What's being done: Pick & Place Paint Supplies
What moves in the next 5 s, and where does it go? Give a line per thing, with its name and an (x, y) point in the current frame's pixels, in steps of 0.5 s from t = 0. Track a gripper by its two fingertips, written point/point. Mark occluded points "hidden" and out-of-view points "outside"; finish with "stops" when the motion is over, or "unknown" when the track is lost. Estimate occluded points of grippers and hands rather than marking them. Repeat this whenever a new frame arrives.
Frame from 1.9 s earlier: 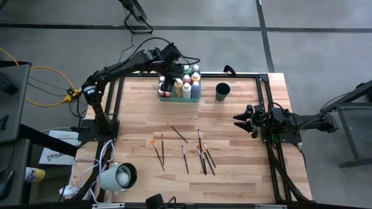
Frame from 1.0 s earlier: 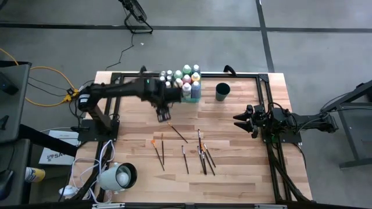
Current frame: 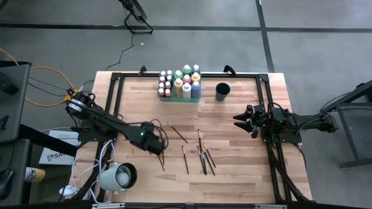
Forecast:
paintbrush with wide orange bristles: (158, 155) (158, 155) (158, 155) (159, 156) (151, 157) (148, 153) hidden hidden (191, 111) (194, 107) (194, 106)
robot's left gripper: (148, 137)/(154, 139) (152, 140)/(158, 141) (149, 141)/(156, 142) (151, 142)/(157, 144) (154, 143)/(155, 143) (156, 141)/(156, 141) (170, 131)/(170, 131) (193, 117)/(193, 117) (197, 108)/(197, 108) (198, 103)/(198, 103) (198, 104)/(198, 104)
robot's right gripper: (234, 123)/(233, 118) (234, 123)/(233, 118) (234, 123)/(233, 118) (233, 124)/(233, 118) (233, 124)/(233, 118) (233, 124)/(233, 118) (233, 124)/(233, 118) (236, 120)/(234, 115) (225, 113)/(225, 107) (199, 108)/(200, 101) (193, 107)/(193, 103)

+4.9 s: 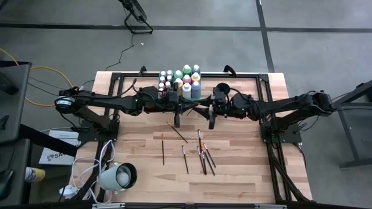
paintbrush with wide orange bristles: (195, 106) (193, 109) (201, 98) (212, 93) (224, 88) (222, 90) stops
robot's left gripper: (198, 104)/(198, 104) (198, 103)/(198, 104) (192, 95)/(193, 104) (185, 92)/(186, 103) (185, 93)/(186, 104) (184, 94)/(186, 105) (182, 97)/(183, 107) (164, 108)/(168, 115) (159, 122)/(164, 127) (158, 131)/(164, 136) (159, 133)/(165, 137)
robot's right gripper: (193, 108)/(194, 102) (193, 105)/(193, 105) (201, 93)/(201, 93) (224, 72)/(224, 72) (225, 75)/(226, 75) (225, 77)/(226, 77) (222, 79)/(227, 77) (224, 78)/(229, 77) (231, 75)/(235, 74) (227, 83)/(232, 80) (225, 87)/(229, 84)

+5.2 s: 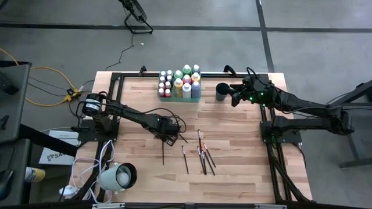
thin brown paintbrush: (163, 149) (153, 146) (158, 141) (184, 127) (195, 115) (196, 113) (198, 109) (203, 102) (208, 95) (221, 81) (222, 81)
robot's left gripper: (160, 134)/(164, 136) (161, 136)/(161, 136) (169, 133)/(169, 133) (195, 117)/(195, 117) (199, 107)/(199, 107) (199, 108)/(199, 108) (199, 108)/(199, 108) (199, 107)/(199, 107) (195, 103)/(196, 111) (190, 103)/(191, 112) (189, 105)/(190, 113)
robot's right gripper: (225, 89)/(229, 86) (225, 90)/(228, 87) (222, 96)/(225, 92) (216, 106)/(216, 101) (205, 115)/(204, 109) (196, 114)/(196, 107) (196, 111)/(196, 109) (196, 111)/(196, 110) (203, 95)/(203, 95) (220, 74)/(221, 74) (223, 75)/(223, 75)

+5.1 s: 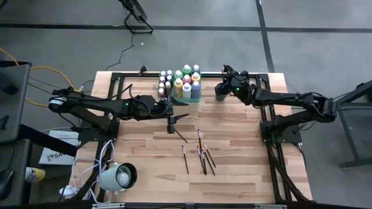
robot's left gripper: (189, 105)/(190, 113) (188, 106)/(189, 114) (179, 104)/(180, 112) (171, 113)/(168, 119) (170, 120)/(165, 125) (168, 117)/(164, 122) (169, 119)/(165, 123) (169, 120)/(164, 124) (167, 122)/(165, 124) stops
robot's right gripper: (222, 75)/(222, 75) (221, 77)/(223, 76) (221, 80)/(225, 78) (220, 82)/(223, 79) stops

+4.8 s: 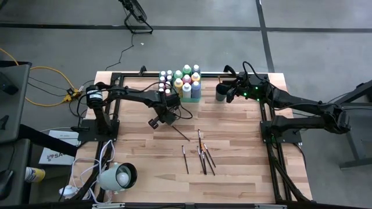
fine-tipped dark paintbrush: (178, 131) (181, 129) (187, 124) (194, 117) (197, 113) (197, 113) (197, 113) (197, 113) (197, 112) (196, 110) (196, 106)
robot's left gripper: (166, 124)/(166, 124) (165, 122)/(165, 122) (173, 115)/(173, 115) (181, 108)/(181, 108) (181, 103)/(181, 103) stops
robot's right gripper: (219, 84)/(222, 81) (219, 84)/(222, 82) (215, 93)/(218, 89) (209, 104)/(210, 99) (203, 109)/(205, 103) (195, 112)/(197, 106) (189, 110)/(192, 103) (188, 106)/(190, 101) (186, 107)/(188, 103) stops

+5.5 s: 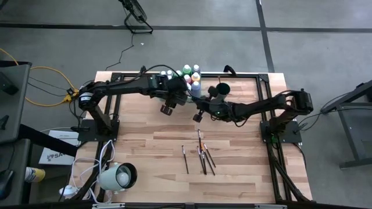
fine-tipped dark paintbrush: (195, 103) (216, 82) (226, 77) (225, 75) (223, 74) (222, 76) (222, 78) (223, 80) (224, 84) stops
robot's left gripper: (181, 95)/(178, 101) (180, 89)/(178, 96) (180, 89)/(178, 96) (180, 89)/(178, 96) (180, 89)/(178, 96) (180, 89)/(178, 96) (180, 89)/(178, 96) (180, 89)/(178, 96) (180, 89)/(178, 96) (178, 90)/(177, 97) (174, 107)/(175, 114)
robot's right gripper: (191, 99)/(191, 98) (210, 75)/(210, 75) (225, 71)/(225, 71) (225, 67)/(225, 67) (222, 68)/(222, 68) (221, 69)/(221, 69) (221, 70)/(221, 70) (220, 70)/(222, 70) (220, 69)/(222, 68) (225, 81)/(226, 80) (230, 93)/(231, 92)

